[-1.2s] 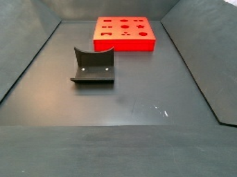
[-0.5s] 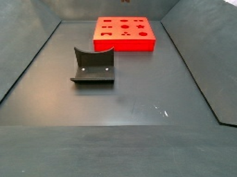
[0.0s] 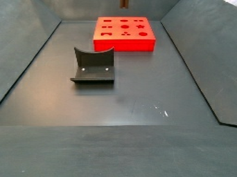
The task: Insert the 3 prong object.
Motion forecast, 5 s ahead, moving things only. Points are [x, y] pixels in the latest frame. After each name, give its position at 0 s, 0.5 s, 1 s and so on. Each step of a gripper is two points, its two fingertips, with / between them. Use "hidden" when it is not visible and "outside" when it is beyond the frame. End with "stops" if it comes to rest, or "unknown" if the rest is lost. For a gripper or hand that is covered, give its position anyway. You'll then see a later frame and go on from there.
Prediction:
brown three-prong peg: [124, 1] [120, 2] [120, 4] [120, 9] [125, 12] [127, 14] [126, 15] [125, 16] [125, 18] [126, 18] [127, 20]
robot gripper: outside outside outside [113, 6]/[125, 4] [118, 7]/[130, 5] [120, 9]/[132, 7] [119, 11]/[131, 9] [118, 13]/[130, 11] [118, 15]/[130, 12] [119, 16]/[131, 13] [120, 17]/[131, 15]

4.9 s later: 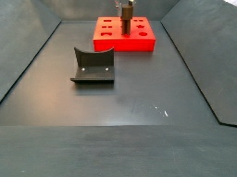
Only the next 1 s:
brown three-prong peg: [127, 19] [126, 24] [126, 28]
robot gripper: [120, 16]/[131, 14] [120, 21]/[131, 19] [120, 26]/[131, 23]

